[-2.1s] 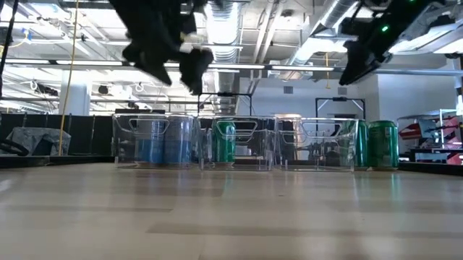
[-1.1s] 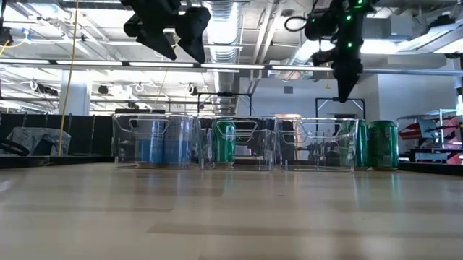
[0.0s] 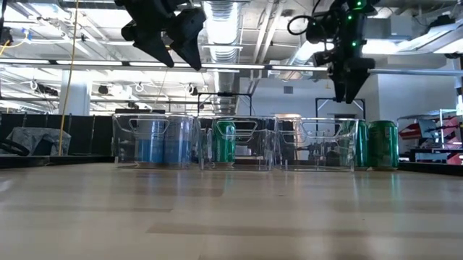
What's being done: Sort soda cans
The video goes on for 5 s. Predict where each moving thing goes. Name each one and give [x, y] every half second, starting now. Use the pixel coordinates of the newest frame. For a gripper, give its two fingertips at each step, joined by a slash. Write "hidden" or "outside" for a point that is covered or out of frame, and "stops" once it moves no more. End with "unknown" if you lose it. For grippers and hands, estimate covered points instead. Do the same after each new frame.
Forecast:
green soda can: [354, 145] [354, 145] [354, 145] [354, 145] [356, 126] [332, 96] [298, 89] [263, 114] [252, 133] [249, 140] [245, 142]
robot's left gripper: [175, 66]/[200, 69] [174, 66]/[199, 69] [174, 66]/[199, 69] [174, 66]/[199, 70] [174, 66]/[199, 70] [169, 62]/[193, 64] [146, 55]/[171, 59] stops
robot's right gripper: [348, 105]/[339, 103] [356, 118]/[347, 117] [354, 129]/[347, 126] [353, 136]/[350, 133] [355, 117]/[352, 116] [336, 83]/[332, 81] [298, 79]/[298, 75] [263, 102]/[263, 98] [252, 123]/[252, 117] [247, 127]/[247, 122] [246, 126]/[247, 121]

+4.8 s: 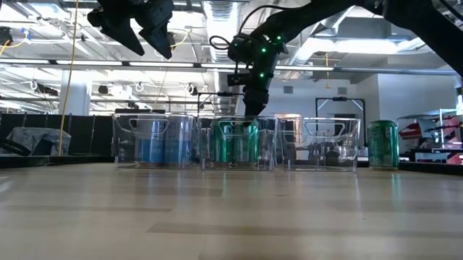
green soda can: [383, 145] [383, 145] [383, 145] [383, 145] [383, 145] [383, 145] [383, 145] [380, 145] [370, 145] [360, 145] [358, 145]
robot's left gripper: [145, 55]/[171, 58] [145, 55]/[171, 58] [146, 55]/[172, 57] [148, 52]/[171, 58] [149, 56]/[173, 63] [158, 55]/[180, 63] stops
robot's right gripper: [245, 126]/[246, 120] [262, 106]/[262, 103] [310, 74]/[316, 76] [339, 84]/[354, 85] [364, 103]/[381, 102] [363, 109]/[382, 107] [363, 118]/[385, 115] [358, 126]/[381, 122] [346, 125]/[368, 123] [332, 114]/[353, 114] [349, 122]/[372, 119]

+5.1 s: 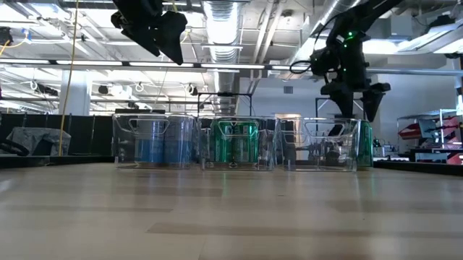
green soda can: [358, 145] [355, 145] [353, 145] [353, 145] [353, 142] [349, 124] [328, 89] [288, 92] [249, 113] [238, 126] [233, 137]
robot's left gripper: [161, 55]/[182, 64] [161, 55]/[182, 63] [161, 57]/[182, 64] [160, 57]/[183, 64] [161, 57]/[182, 64] [161, 57]/[182, 64] [158, 58]/[179, 66] [156, 59]/[178, 68] [145, 62]/[166, 72] [131, 62]/[155, 73] [131, 62]/[155, 73]
robot's right gripper: [349, 124]/[371, 122] [341, 127]/[363, 127] [336, 127]/[359, 127] [341, 128]/[364, 126] [342, 135]/[360, 132] [343, 108]/[359, 107] [325, 68]/[341, 71] [286, 75]/[300, 79] [242, 89]/[255, 93] [233, 119]/[245, 120] [222, 113]/[236, 114]

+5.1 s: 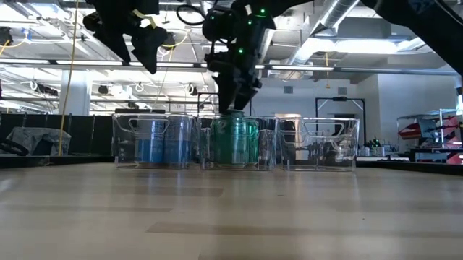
green soda can: [232, 139] [232, 139] [232, 139] [231, 139] [226, 139] [226, 140] stops
robot's left gripper: [131, 62]/[155, 73] [131, 61]/[154, 71] [130, 59]/[154, 69] [130, 59]/[154, 69] [131, 59]/[155, 68] [131, 59]/[155, 68] [131, 59]/[155, 68] [131, 59]/[155, 68] [131, 60]/[155, 68] [131, 59]/[156, 67] [134, 52]/[157, 60]
robot's right gripper: [222, 113]/[236, 115] [231, 85]/[245, 90] [254, 101]/[261, 104] [241, 119]/[243, 121] [230, 118]/[231, 119] [234, 133]/[235, 134] [227, 133]/[229, 134] [224, 129]/[226, 130] [224, 146]/[226, 146] [222, 142]/[224, 142] [227, 94]/[229, 95]

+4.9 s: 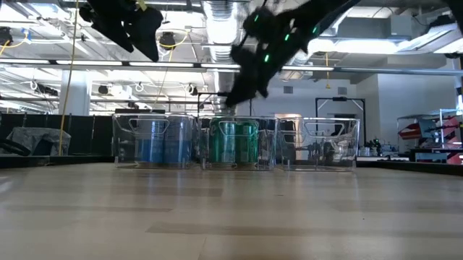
green soda can: hidden hidden hidden hidden hidden hidden hidden [36, 72] [142, 55] [209, 60] [233, 90]
robot's left gripper: [134, 52]/[157, 61] [82, 75]/[98, 77] [1, 43]/[31, 40] outside outside outside outside [23, 64]/[60, 60] [154, 43]/[176, 29] [206, 69]/[220, 60] [245, 80]/[257, 75]
robot's right gripper: [225, 106]/[226, 107] [262, 42]/[262, 45] [288, 42]/[288, 45] [291, 59]/[290, 62] [287, 53]/[287, 55] [287, 54]/[287, 56] [287, 54]/[287, 56] [305, 77]/[304, 80] [318, 82]/[317, 84] [324, 89]/[323, 91] [328, 93]/[328, 95]

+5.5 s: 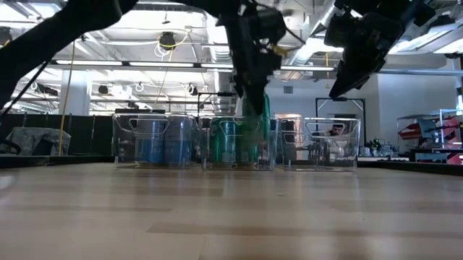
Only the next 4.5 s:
green soda can: [255, 118] [252, 137] [251, 142] stops
robot's left gripper: [251, 111]/[258, 114] [246, 127]/[255, 132] [248, 122]/[257, 128] [233, 66]/[245, 71] [202, 29]/[216, 30] [183, 23]/[199, 22] [160, 16]/[175, 7] [131, 9]/outside outside [25, 78]/[40, 72]
robot's right gripper: [331, 95]/[330, 97] [330, 94]/[329, 97] [328, 93]/[327, 95] [280, 87]/[280, 87] [254, 117]/[254, 118] [247, 129]/[247, 129] [245, 115]/[246, 115] [267, 27]/[267, 28] [272, 35]/[272, 36] [269, 47]/[269, 48]

